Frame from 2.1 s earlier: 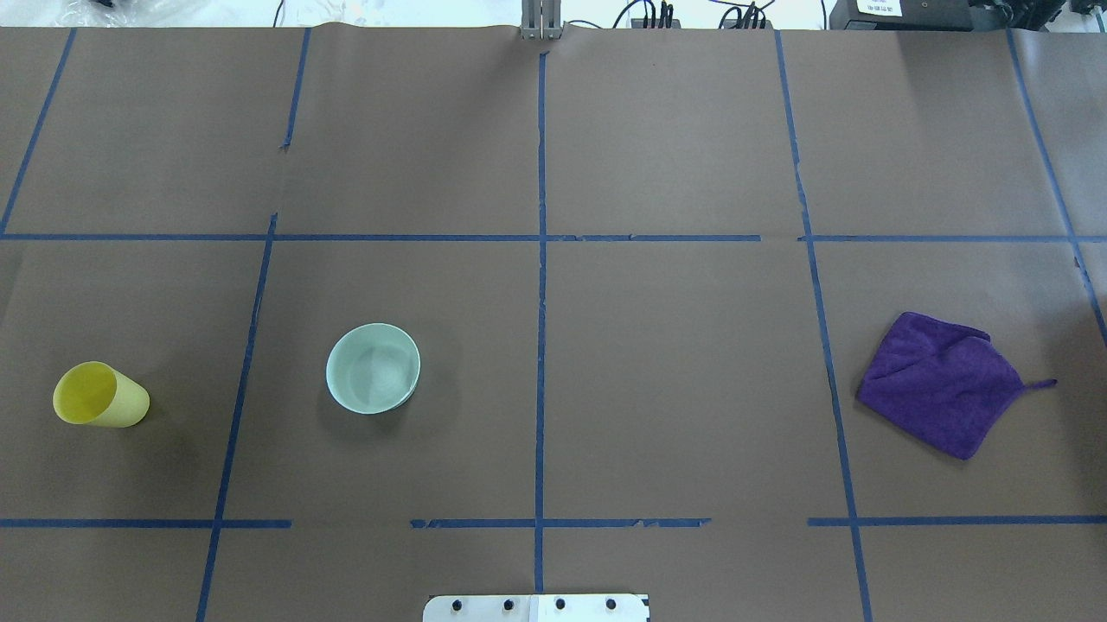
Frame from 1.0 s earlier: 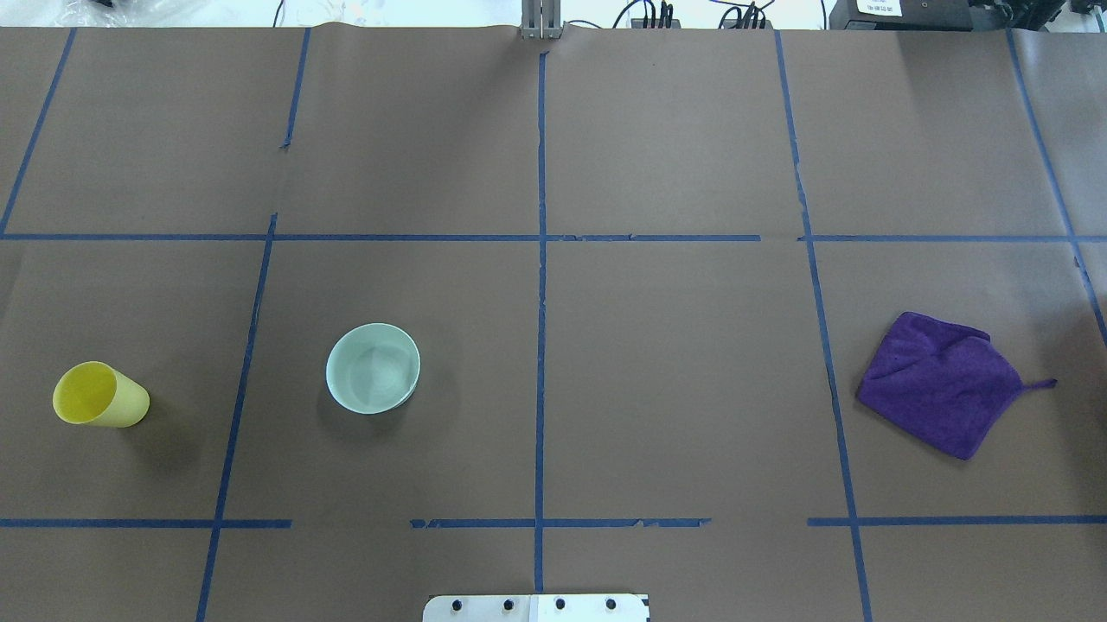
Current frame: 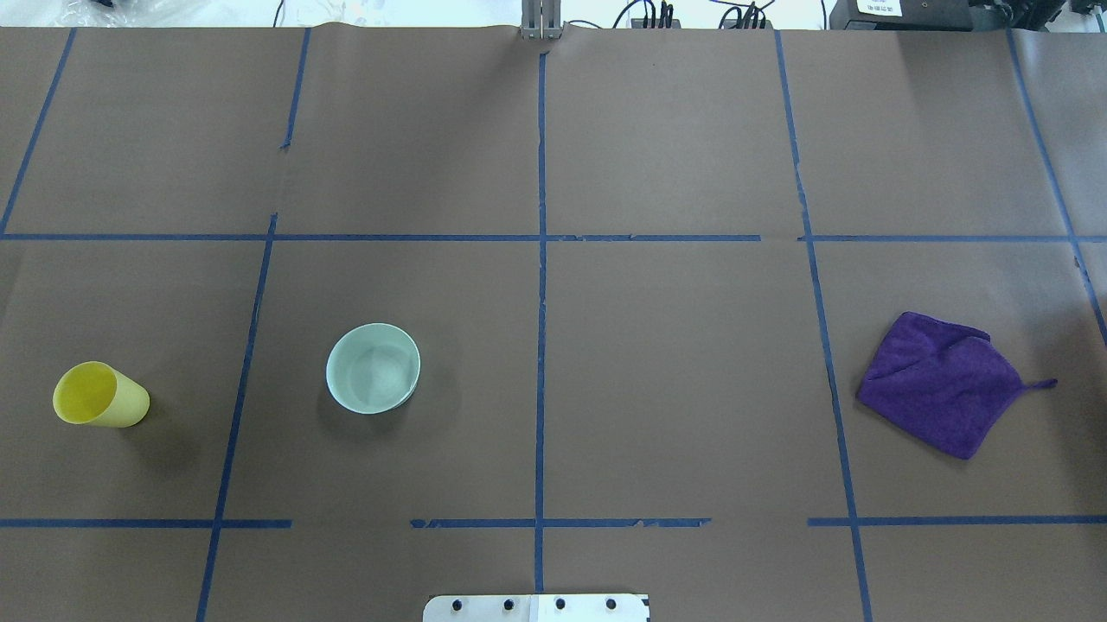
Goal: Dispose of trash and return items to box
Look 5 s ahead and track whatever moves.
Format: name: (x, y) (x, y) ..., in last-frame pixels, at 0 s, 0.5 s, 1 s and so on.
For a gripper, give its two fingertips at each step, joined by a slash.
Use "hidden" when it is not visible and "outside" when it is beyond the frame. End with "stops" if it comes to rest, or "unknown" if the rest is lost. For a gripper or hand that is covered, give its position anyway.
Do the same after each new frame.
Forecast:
yellow plastic cup: (100, 394) (100, 394) (100, 394) (100, 394) (100, 394) (99, 394) (101, 387) (86, 372) (48, 346) (7, 318) hidden
robot's left gripper: outside outside/(4, 275) outside/(51, 331) (37, 368)/(100, 363) (56, 390)/(118, 389) (73, 399)/(122, 398) (103, 396)/(105, 396) (93, 370)/(95, 370) (56, 362)/(58, 362) outside outside
robot's right gripper: outside outside outside outside outside outside outside outside outside (1024, 276)/(1089, 287) (949, 319)/(1014, 329)

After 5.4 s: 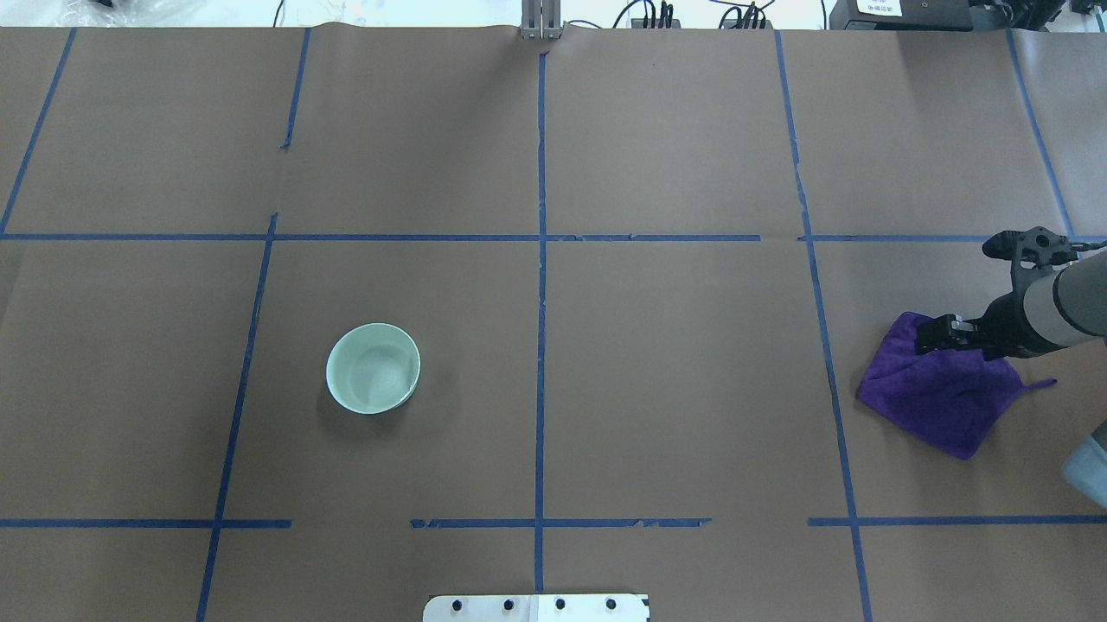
robot's right gripper: (924, 347)/(988, 353) (920, 360)/(982, 365) (941, 368)/(966, 370) (961, 366)/(961, 366) (976, 348)/(977, 348) (936, 339)/(977, 344) (858, 367)/(923, 368) (835, 392)/(902, 389) (845, 397)/(911, 389) (853, 398)/(919, 386) (864, 399)/(912, 390)

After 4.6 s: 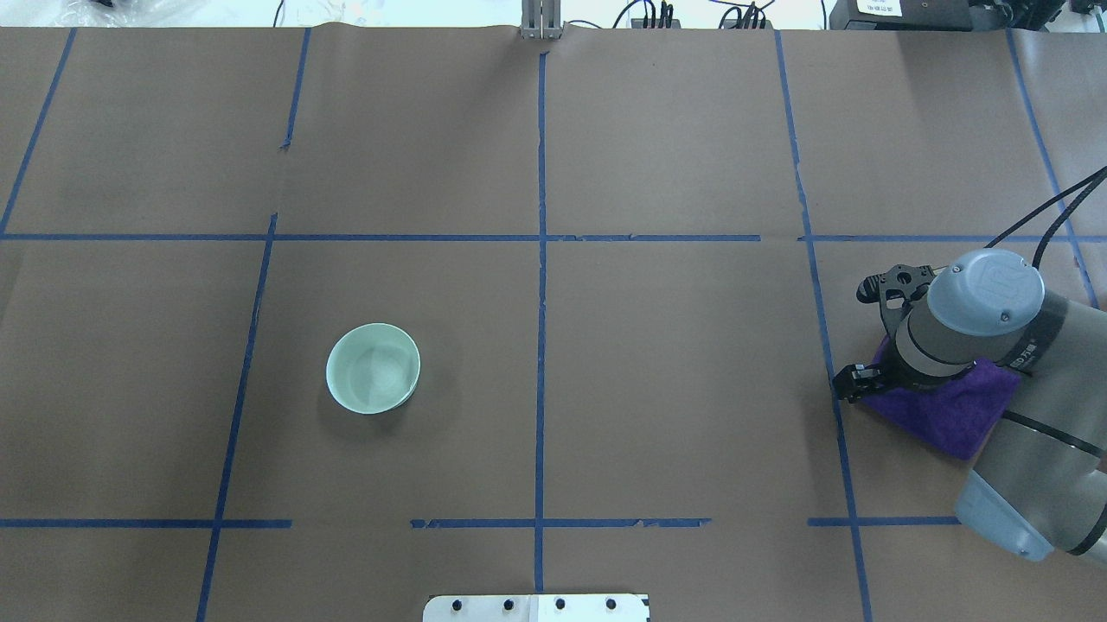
purple cloth: (941, 384) (941, 384) (945, 360) (949, 334) (975, 296) (1034, 243) (1092, 191) hidden hidden hidden hidden
robot's right gripper: (854, 398)/(920, 386) (866, 399)/(910, 391) (894, 391)/(902, 390) (937, 343)/(945, 343) (1015, 284)/(1023, 284) outside outside outside outside outside outside

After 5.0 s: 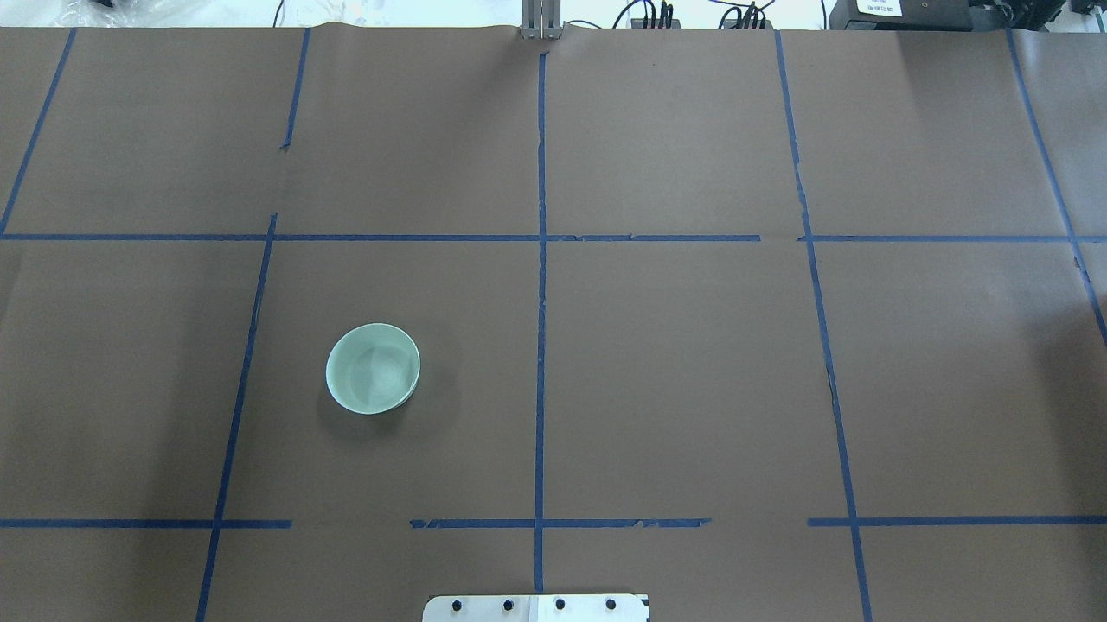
pale green bowl: (374, 368) (374, 368) (374, 368) (374, 368) (374, 368) (374, 368) (374, 368) (374, 368) (380, 370) (348, 325) (251, 220)
robot's left gripper: outside outside outside (44, 222)/(109, 212) (189, 299)/(251, 279) (311, 348)/(373, 326) (335, 388)/(395, 368) (330, 407)/(382, 390) (356, 402)/(367, 398) (342, 355)/(345, 354) (233, 247)/(235, 246)

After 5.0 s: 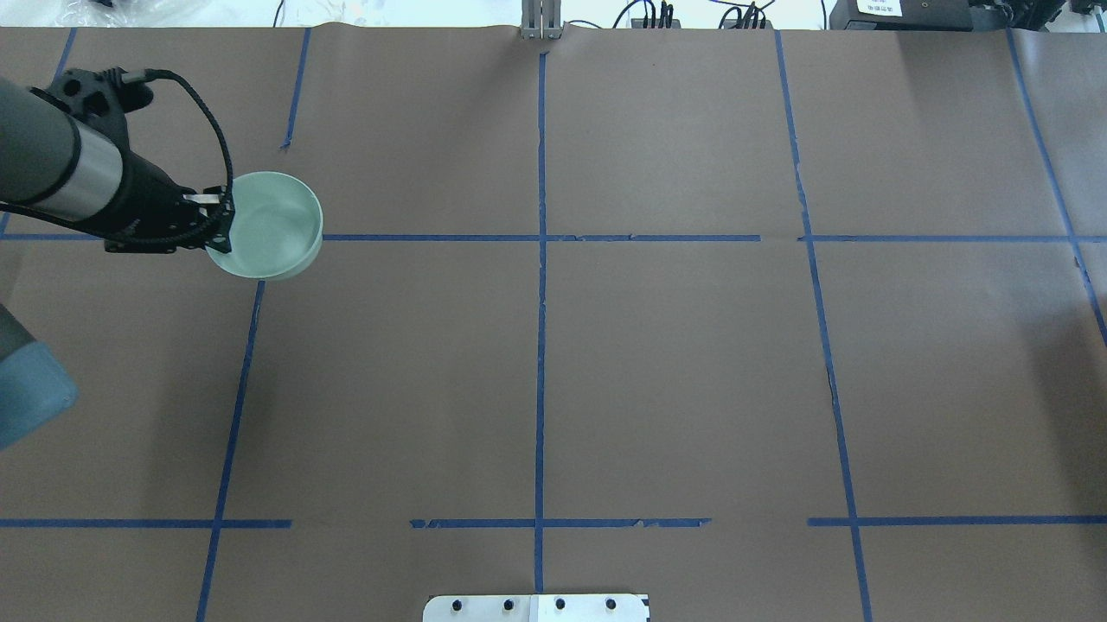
pale green bowl: (265, 225) (67, 162) hidden hidden hidden hidden hidden hidden hidden hidden hidden
robot's left gripper: (242, 253)/(244, 252) (17, 176)/(19, 175) outside outside outside outside outside outside outside outside outside

